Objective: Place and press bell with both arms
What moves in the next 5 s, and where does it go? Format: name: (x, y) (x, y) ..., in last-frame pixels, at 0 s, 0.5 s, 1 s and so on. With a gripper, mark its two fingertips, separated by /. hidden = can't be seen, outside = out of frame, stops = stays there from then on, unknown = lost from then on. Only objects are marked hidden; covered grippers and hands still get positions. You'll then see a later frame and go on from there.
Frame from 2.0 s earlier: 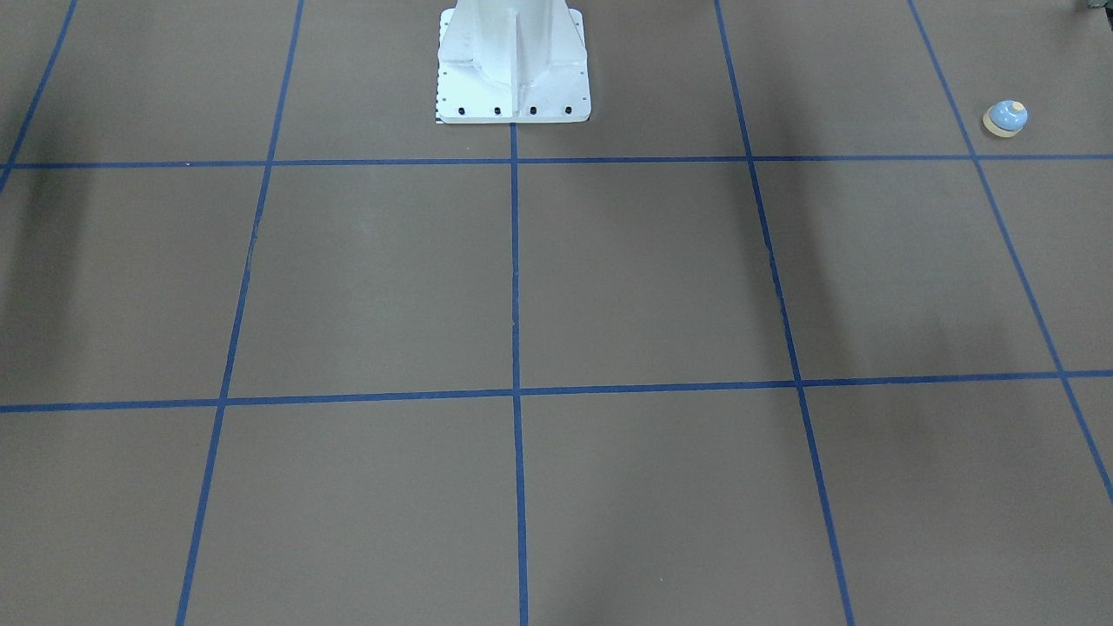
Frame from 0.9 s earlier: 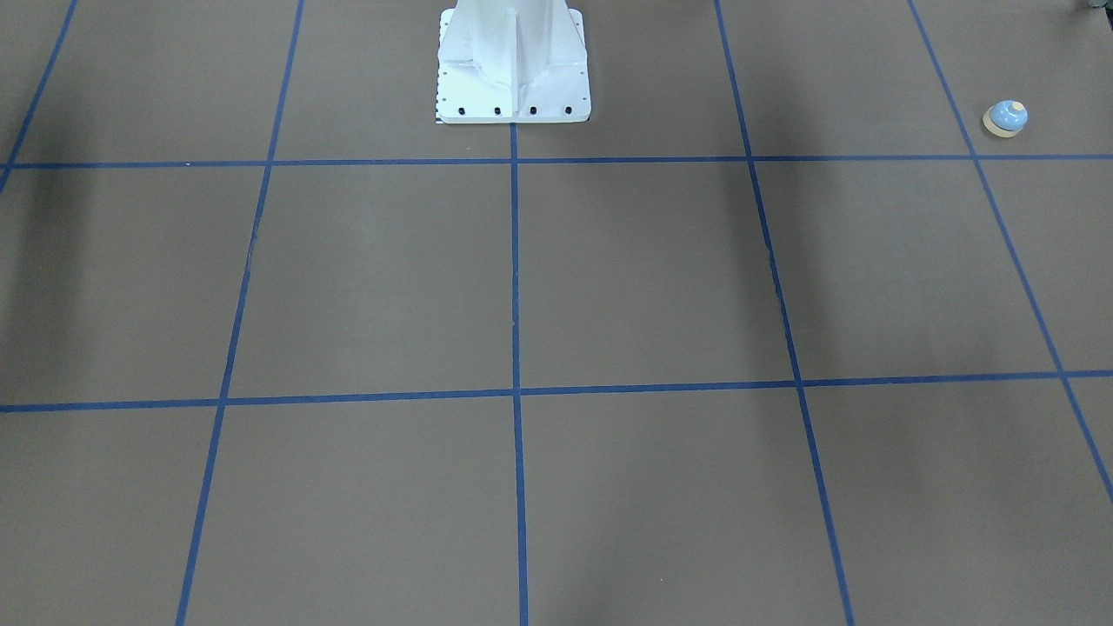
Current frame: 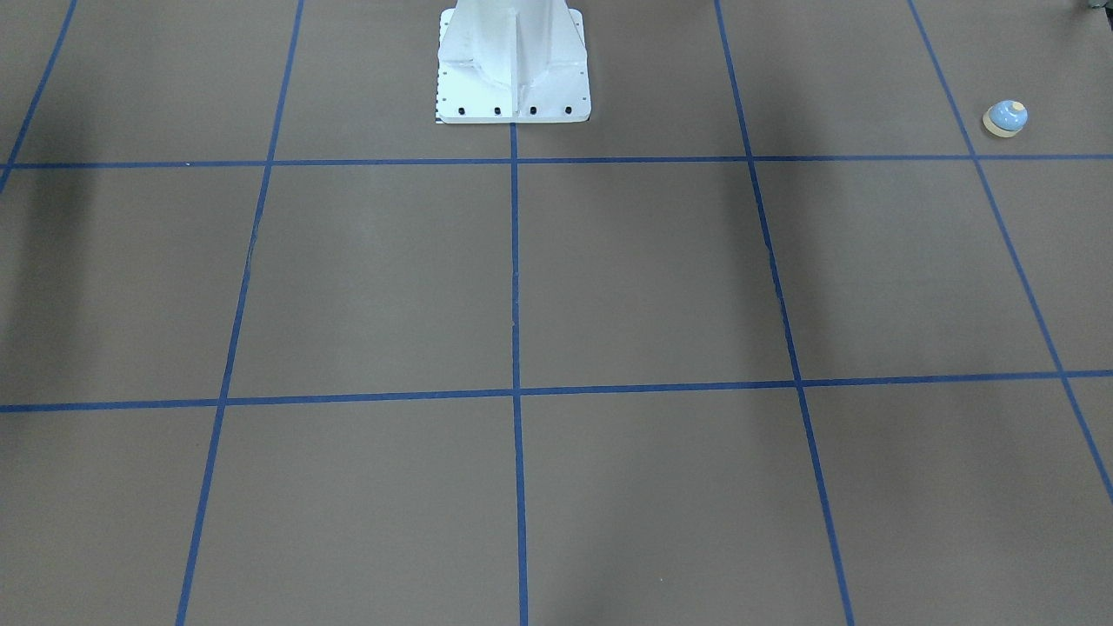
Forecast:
robot's left gripper: outside outside outside/(1069, 180) (1090, 166)/(1036, 157) (1066, 148)/(1017, 139) (1049, 134)/(1001, 125) (1039, 120)/(991, 111) stops
robot's right gripper: outside outside (3, 260)/outside stops

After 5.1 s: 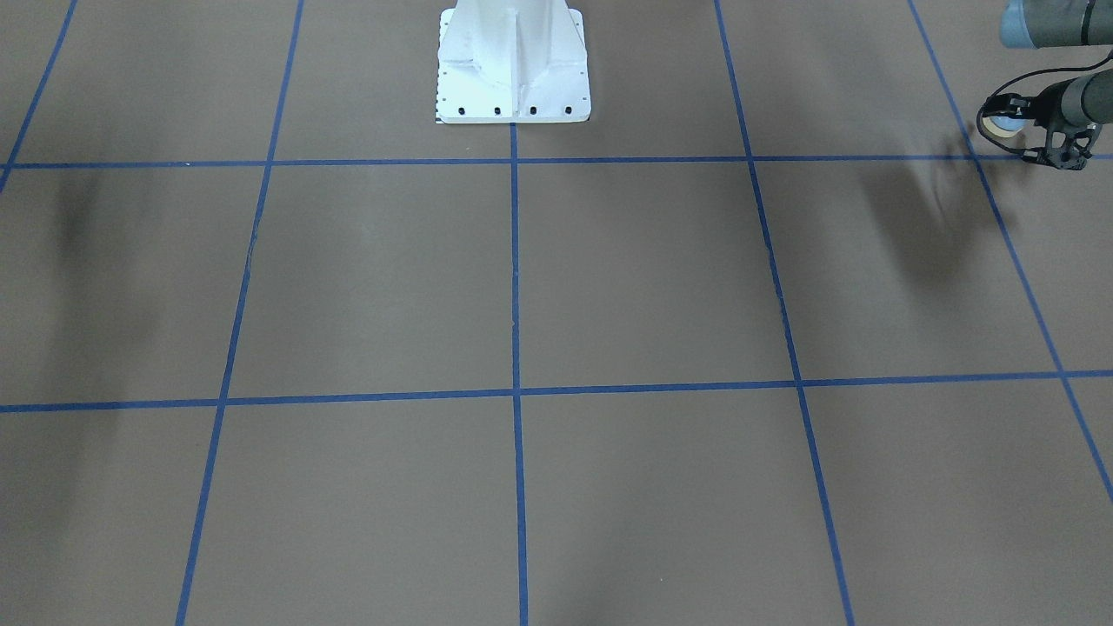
small blue bell: (1005, 118) (1005, 118) (1005, 118) (999, 117) (993, 129) (984, 185) (930, 250) (862, 294) (819, 308) hidden hidden
robot's left gripper: (1035, 123)/(987, 114) (1033, 125)/(987, 116) (1024, 124)/(990, 118) (1017, 122)/(983, 114) (1007, 135)/(971, 126) (1005, 193)/(964, 185) (965, 251)/(920, 247) (852, 307)/(805, 308) (692, 340)/(646, 346) (595, 350)/(551, 358) (562, 344)/(519, 352)

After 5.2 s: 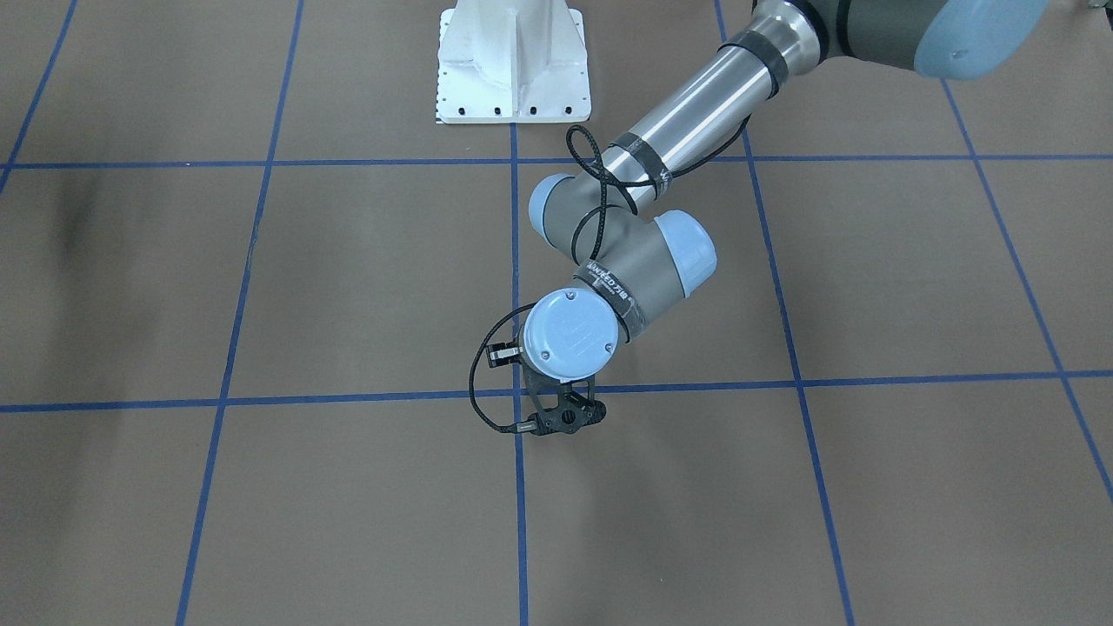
robot's left gripper: (559, 341)/(517, 349) (550, 335)/(508, 341) (550, 332)/(496, 340) (562, 345)/(500, 354) (683, 389)/(617, 394) (913, 379)/(847, 369) (1095, 309)/(1023, 292) outside outside stops
robot's right gripper: (4, 259)/outside (4, 259)/outside (4, 259)/outside (8, 263)/outside (68, 280)/outside (192, 282)/(123, 299) (321, 275)/(252, 290) (444, 257)/(373, 266) (565, 288)/(499, 289) (559, 329)/(535, 329) (527, 351)/(527, 351)

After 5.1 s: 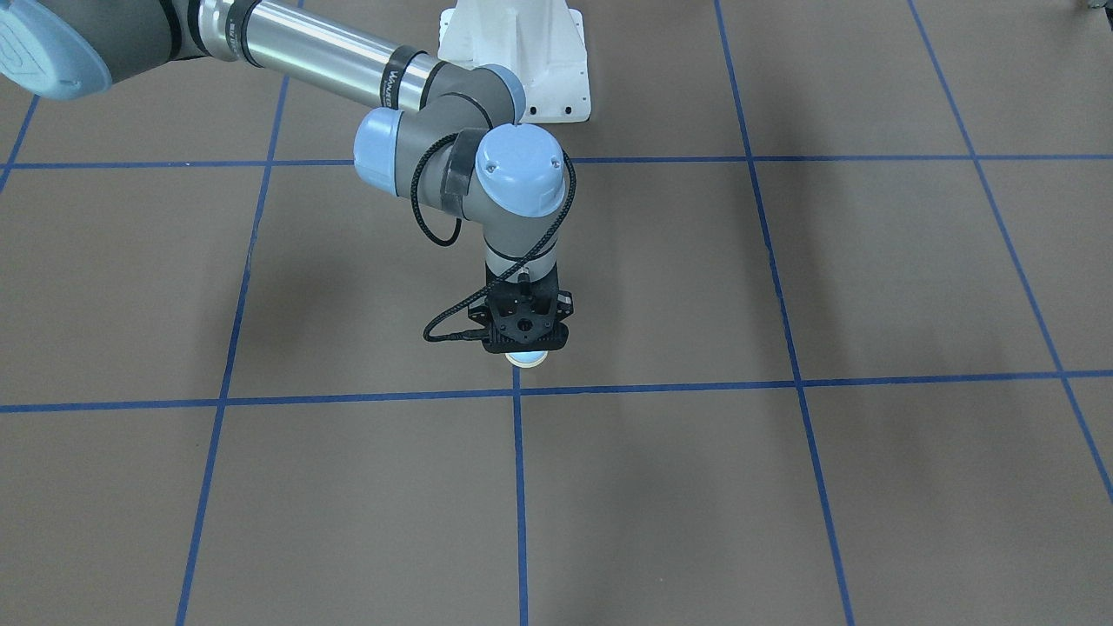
robot's right gripper: (527, 350)/(527, 350) (528, 347)/(528, 347) (533, 346)/(533, 346) (536, 344)/(536, 344) (546, 341)/(546, 341) (487, 364)/(453, 365) (301, 363)/(220, 377) (23, 326)/outside outside outside outside

